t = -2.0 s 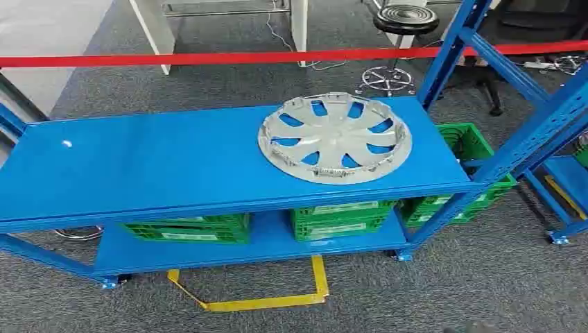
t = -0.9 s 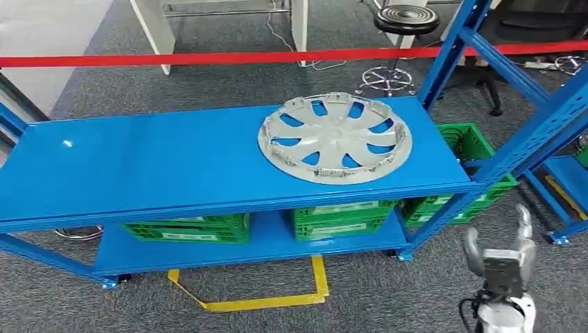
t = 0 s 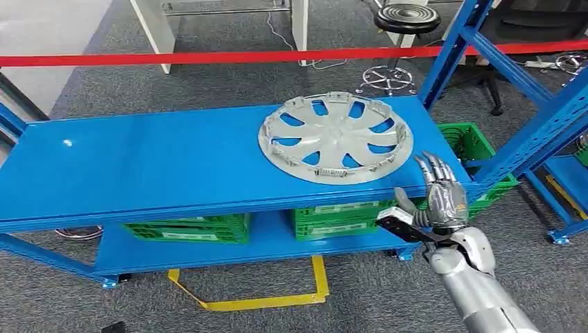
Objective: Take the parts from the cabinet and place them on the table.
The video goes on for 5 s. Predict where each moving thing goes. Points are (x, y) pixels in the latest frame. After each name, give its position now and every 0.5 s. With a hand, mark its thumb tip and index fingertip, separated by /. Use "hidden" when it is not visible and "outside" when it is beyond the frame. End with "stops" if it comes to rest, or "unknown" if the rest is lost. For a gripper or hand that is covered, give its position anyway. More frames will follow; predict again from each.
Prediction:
gray plastic hubcap: (334, 138) (343, 138) (328, 137) (335, 142) (331, 147) (330, 151) (329, 152) (322, 155) (311, 156) (322, 158) (309, 160)
right robot hand: (398, 189)/(416, 157) (390, 191)/(413, 157) (394, 182)/(407, 150) (382, 183)/(390, 151) (357, 180)/(361, 150) (316, 180)/(313, 153) (276, 185)/(265, 162) (271, 193)/(261, 172) (266, 197)/(260, 178) (279, 198)/(273, 178) (276, 198)/(268, 181)

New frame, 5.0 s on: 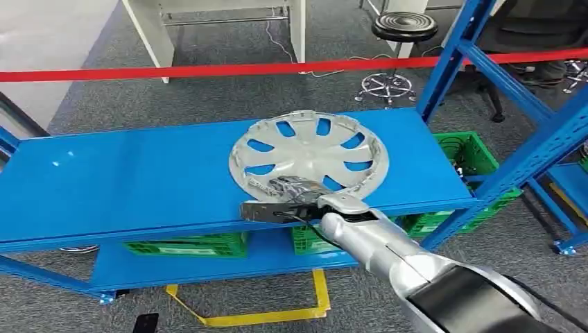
gray plastic hubcap: (309, 160) (318, 159) (315, 160) (327, 159) (351, 146) (362, 130) (362, 115) (359, 103) (353, 91) (352, 88) (359, 101)
right robot hand: (276, 198)/(268, 181) (281, 200)/(275, 184) (281, 200)/(276, 185) (290, 199)/(285, 182) (305, 193)/(300, 174) (315, 184)/(309, 166) (319, 175)/(311, 159) (317, 170)/(307, 154) (312, 166)/(300, 151) (310, 168)/(298, 153) (312, 178)/(305, 161)

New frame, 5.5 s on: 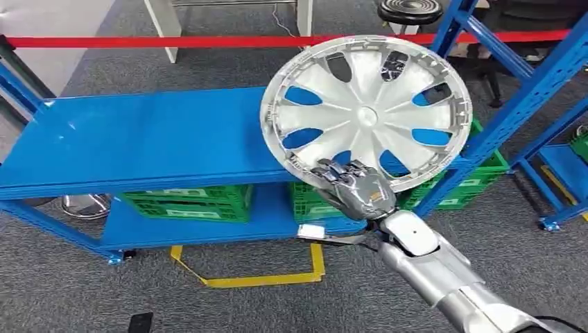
gray plastic hubcap: (366, 114) (374, 121) (377, 128) (383, 130) (383, 136) (380, 143) (369, 147) (342, 148) (334, 152) (333, 155) (325, 156)
right robot hand: (315, 188)/(311, 170) (322, 194)/(319, 174) (326, 200)/(323, 181) (329, 201)/(327, 181) (330, 209)/(327, 188) (329, 219)/(325, 197) (319, 229)/(316, 208) (302, 238)/(298, 213) (297, 239)/(294, 214) (299, 238)/(293, 212) (295, 240)/(288, 215)

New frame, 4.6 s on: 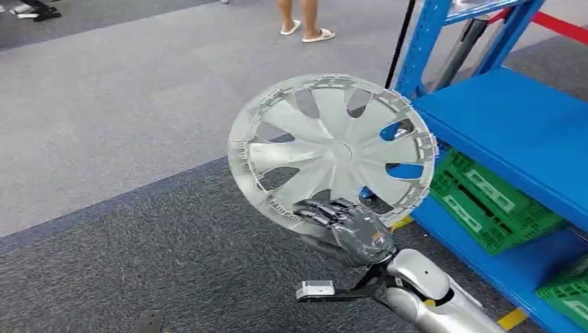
gray plastic hubcap: (333, 155) (323, 156) (298, 150) (282, 157) (275, 158) (275, 157) (269, 151) (261, 149) (264, 158) (257, 160) (243, 155)
white side mirror cover: hidden hidden hidden hidden hidden hidden hidden hidden (4, 85) (42, 78) (105, 66)
right robot hand: (300, 237)/(293, 212) (294, 240)/(287, 216) (275, 234)/(266, 208) (265, 238)/(254, 213) (261, 239)/(248, 215) (262, 238)/(248, 215) (257, 234)/(242, 210) (253, 233)/(235, 208) (255, 240)/(239, 217) (250, 240)/(233, 219) (237, 236)/(219, 215)

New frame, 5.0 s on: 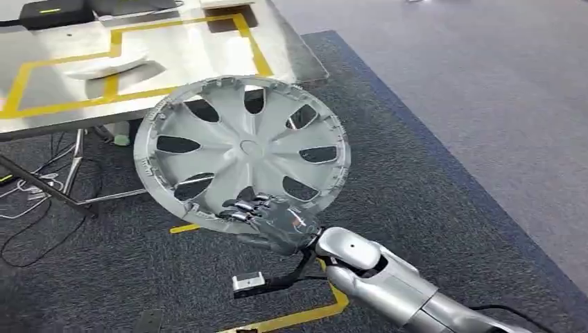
gray plastic hubcap: (243, 155) (246, 155) (243, 146) (245, 151) (249, 153) (256, 143) (287, 105) (337, 103) (370, 133) (370, 140) (364, 137)
white side mirror cover: (105, 66) (187, 52) (198, 63) (208, 75) (216, 89) (213, 114) (217, 116) (227, 115) (245, 118) (264, 133) (252, 134)
right robot hand: (237, 236)/(219, 215) (235, 236)/(220, 213) (231, 234)/(215, 211) (231, 235)/(216, 212) (232, 235)/(218, 210) (238, 226)/(226, 200) (260, 177)/(243, 151) (294, 153)/(277, 129) (322, 157)/(314, 132) (316, 156)/(321, 110) (383, 208)/(406, 150)

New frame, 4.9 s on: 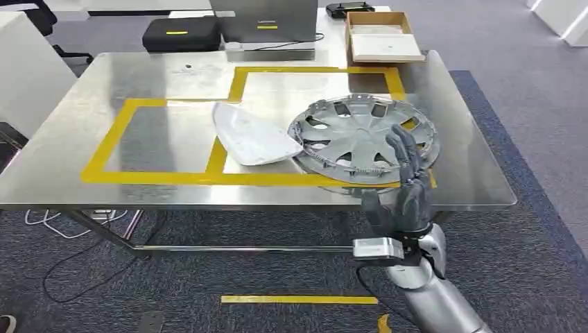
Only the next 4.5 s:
gray plastic hubcap: (364, 140) (364, 125) (366, 108) (356, 96) (366, 91) (423, 94) hidden hidden hidden hidden
white side mirror cover: (253, 137) (253, 122) (261, 104) (254, 94) (268, 87) (326, 80) (399, 87) (474, 97) (550, 107) hidden
right robot hand: (367, 193)/(389, 136) (432, 260)/(463, 213) (447, 298)/(480, 302) outside outside outside outside outside outside outside
human hand on the left: outside outside outside outside outside outside outside outside (78, 165)/(70, 167) (127, 149)/(118, 150)
human hand on the right: outside outside outside outside outside outside outside outside (187, 101)/(195, 104) (240, 97)/(248, 100)

